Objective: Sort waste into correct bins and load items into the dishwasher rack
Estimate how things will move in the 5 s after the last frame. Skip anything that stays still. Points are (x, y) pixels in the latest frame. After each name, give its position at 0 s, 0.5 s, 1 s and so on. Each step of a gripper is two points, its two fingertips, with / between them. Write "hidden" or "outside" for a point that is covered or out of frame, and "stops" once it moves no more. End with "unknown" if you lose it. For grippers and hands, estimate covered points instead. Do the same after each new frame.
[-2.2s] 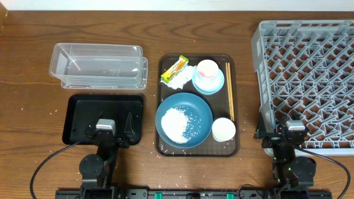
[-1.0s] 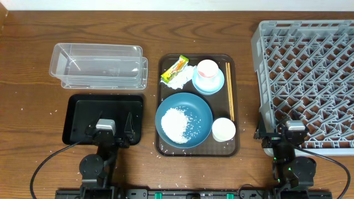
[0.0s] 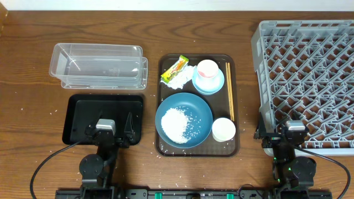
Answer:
robot's right gripper: (263, 109)/(293, 113) (263, 109)/(293, 113) (263, 109)/(293, 113) (263, 109)/(293, 113) (263, 109)/(293, 113) (263, 109)/(293, 113) (263, 109)/(293, 113) (260, 109)/(288, 112) (247, 111)/(259, 115) (247, 111)/(259, 111) (249, 113)/(272, 112)

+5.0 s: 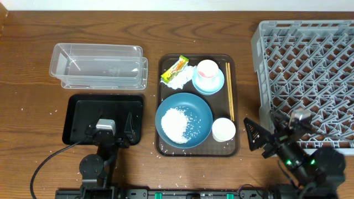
white cup: (223, 130) (223, 130) (223, 130) hidden (223, 130) (226, 129) (229, 128) (232, 126) (269, 78) (305, 38) (313, 26)
robot's right gripper: (249, 113)/(272, 112) (241, 129)/(269, 125) (230, 110)/(256, 109) (219, 134)/(245, 133) (216, 127)/(238, 127) (217, 121)/(230, 121) (219, 123)/(225, 123) (227, 125)/(227, 125) (262, 79)/(262, 79) (306, 35)/(306, 35) (309, 20)/(309, 20)

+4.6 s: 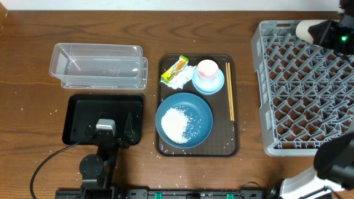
white cup: (311, 31) (313, 25) (335, 33) (341, 35) (343, 38) (345, 44) (347, 50) (347, 65) hidden hidden (347, 65)
robot's right gripper: (308, 31)/(308, 31) (313, 20)/(313, 20) (341, 27)/(341, 27) (343, 27)/(343, 27) (335, 36)/(335, 36) (352, 43)/(352, 43) (353, 52)/(353, 55) outside (315, 45)/(322, 58) (210, 58)/(237, 54) (200, 73)/(215, 68)

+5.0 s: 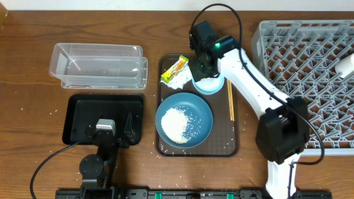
pink cup: (207, 70) (207, 70) (207, 68) (271, 40) (312, 46) (335, 59) (331, 62) (336, 60) (337, 69) (339, 78) (339, 78)
robot's right gripper: (200, 73)/(215, 68) (200, 71)/(207, 69) (202, 72)/(202, 72) (263, 31)/(263, 31) (336, 55)/(336, 55) (334, 53)/(334, 53) (331, 57)/(331, 57) (330, 61)/(330, 61) (340, 70)/(340, 73) outside (291, 55)/(309, 65)

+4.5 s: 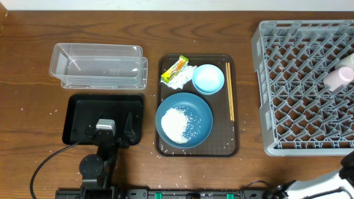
small light blue bowl: (208, 80) (208, 80) (208, 80) (208, 80) (225, 69) (242, 57) (320, 60) (339, 66) (325, 57) (312, 54) (309, 56)
robot's right gripper: outside (291, 55)/(309, 65) (216, 58)/(238, 57) (190, 70)/(202, 70) (193, 80)/(195, 80) (206, 65)/(206, 65) (309, 56)/(309, 56) (325, 62)/(325, 62) (313, 47)/(313, 47) (306, 48)/(306, 48) (303, 49)/(303, 49)

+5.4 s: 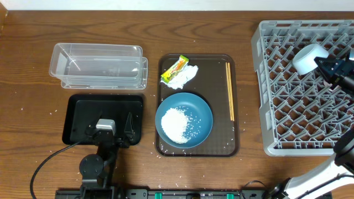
small light blue bowl: (310, 59) (310, 64) (310, 69) stops
robot's right gripper: (308, 59)/(307, 60) (327, 60)/(333, 83) (335, 70)/(336, 71) (321, 72)/(321, 72) (320, 70)/(320, 70) (323, 68)/(323, 68) (326, 59)/(326, 59) (316, 65)/(316, 65) (320, 68)/(320, 68) (326, 63)/(326, 63) (325, 65)/(325, 65)

